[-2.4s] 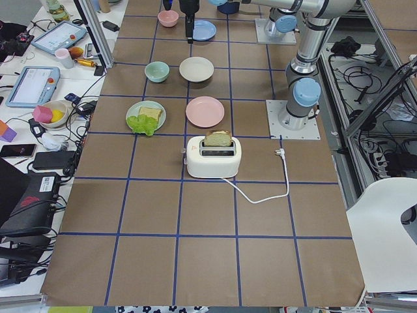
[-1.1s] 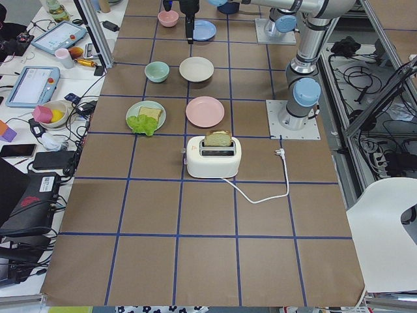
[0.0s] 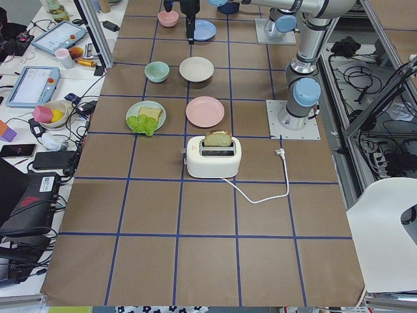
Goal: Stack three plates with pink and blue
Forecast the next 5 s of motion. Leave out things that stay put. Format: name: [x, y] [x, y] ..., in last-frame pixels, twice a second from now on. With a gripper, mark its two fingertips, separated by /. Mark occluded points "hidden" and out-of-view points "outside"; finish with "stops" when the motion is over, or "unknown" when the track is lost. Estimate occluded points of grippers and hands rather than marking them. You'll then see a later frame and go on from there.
pink plate: [205, 112] [205, 112] [205, 112] [205, 112] [205, 112] [205, 111] [201, 103] [196, 93] [192, 68] [194, 67] [196, 68]
black gripper: [191, 44]/[191, 41] [192, 43]/[192, 41] [195, 66]/[194, 63] [199, 88]/[197, 85] [206, 100]/[205, 97] [208, 101]/[208, 98] [203, 90]/[203, 88] [198, 79]/[198, 77] [194, 54]/[194, 52] stops

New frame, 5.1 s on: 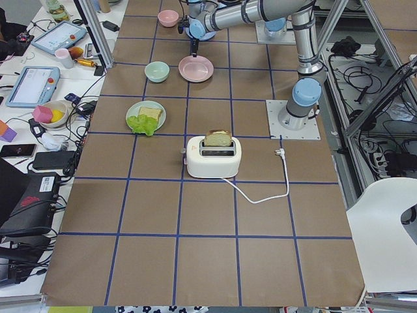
blue plate: [201, 30] [201, 31] [200, 32] [200, 33] [200, 31] [199, 30] [197, 32] [196, 42] [196, 57] [197, 63] [197, 65]
black gripper: [194, 57]/[195, 53] [193, 47]/[193, 44] [193, 41]/[194, 39] [195, 39]/[195, 36] [195, 40]/[195, 37] [195, 42]/[195, 39] [194, 44]/[194, 41] [196, 47]/[196, 44] [200, 49]/[200, 47] [201, 52]/[202, 49] [202, 54]/[202, 51]

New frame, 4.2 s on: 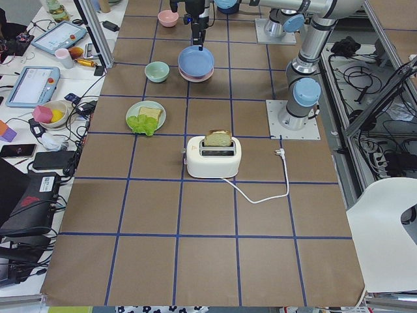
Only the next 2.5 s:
black gripper: [201, 50]/[201, 48] [201, 52]/[202, 50] [202, 54]/[203, 51] [200, 52]/[201, 48] [197, 47]/[198, 44] [195, 44]/[196, 40]

